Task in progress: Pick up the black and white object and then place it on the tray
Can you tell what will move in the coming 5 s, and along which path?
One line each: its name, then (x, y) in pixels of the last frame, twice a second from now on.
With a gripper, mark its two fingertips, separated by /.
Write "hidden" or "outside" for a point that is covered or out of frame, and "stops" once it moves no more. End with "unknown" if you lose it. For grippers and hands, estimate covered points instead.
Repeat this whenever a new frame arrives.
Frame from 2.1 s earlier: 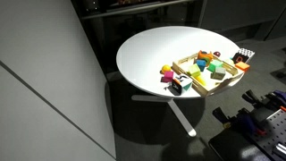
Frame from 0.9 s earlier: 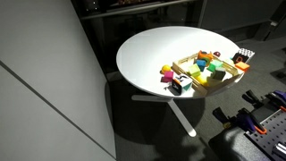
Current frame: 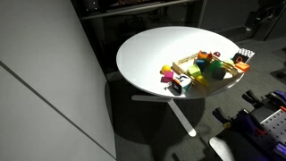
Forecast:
robot gripper: (248, 36)/(262, 33) (245, 38)/(260, 35) (244, 40)/(258, 37) (243, 42)/(257, 38) (241, 45)/(256, 41) (239, 48)/(254, 45) (238, 52)/(252, 48) (237, 55)/(251, 51) (238, 57)/(248, 53) (239, 55)/(246, 53) (240, 53)/(246, 51)

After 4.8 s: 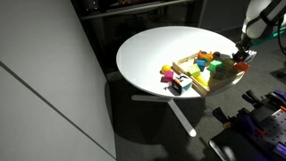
black and white soft cube: (244, 56) (245, 51) (239, 46) (229, 45) (217, 49) (205, 53) (196, 57) (195, 57) (196, 56) (191, 58) (189, 59)
robot gripper: (240, 55)/(246, 53) (241, 50)/(247, 48) (235, 45)/(241, 43) (225, 43)/(231, 41) (214, 47)/(220, 45) (203, 50)/(209, 48) (193, 54)/(199, 51) (190, 53)/(201, 49) (192, 51)/(205, 47) (194, 47)/(207, 43) (204, 44)/(218, 39)

